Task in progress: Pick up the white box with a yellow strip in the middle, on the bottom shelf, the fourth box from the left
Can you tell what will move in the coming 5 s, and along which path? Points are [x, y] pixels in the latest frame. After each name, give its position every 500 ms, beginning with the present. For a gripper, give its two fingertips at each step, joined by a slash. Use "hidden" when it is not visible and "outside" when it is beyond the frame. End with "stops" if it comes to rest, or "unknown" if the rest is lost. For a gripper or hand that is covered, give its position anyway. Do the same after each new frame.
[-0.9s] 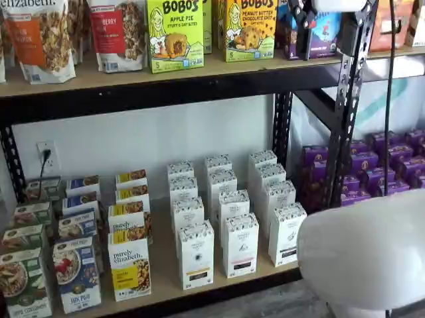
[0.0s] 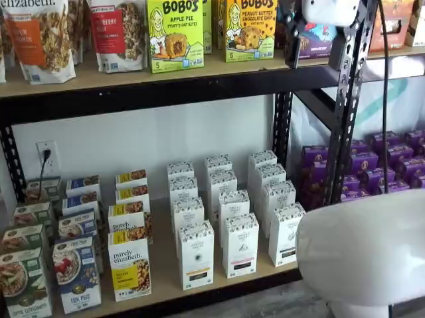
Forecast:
gripper: [292, 62]/[333, 65] [286, 85]/[325, 83] [275, 108]/[311, 106] [263, 126]/[299, 122] [254, 131]/[289, 126] [241, 146]/[274, 142] [234, 162]/[266, 158] [230, 178]/[260, 174] [229, 190]/[258, 185] [224, 201]/[252, 197] [220, 208]/[247, 204]

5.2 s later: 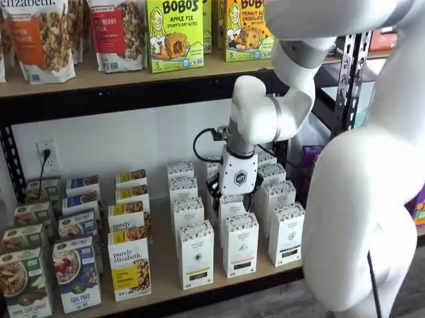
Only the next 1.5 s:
gripper: [218, 209]/[245, 206] [213, 214]/[239, 210] [211, 218]/[237, 213] [208, 221]/[233, 216]

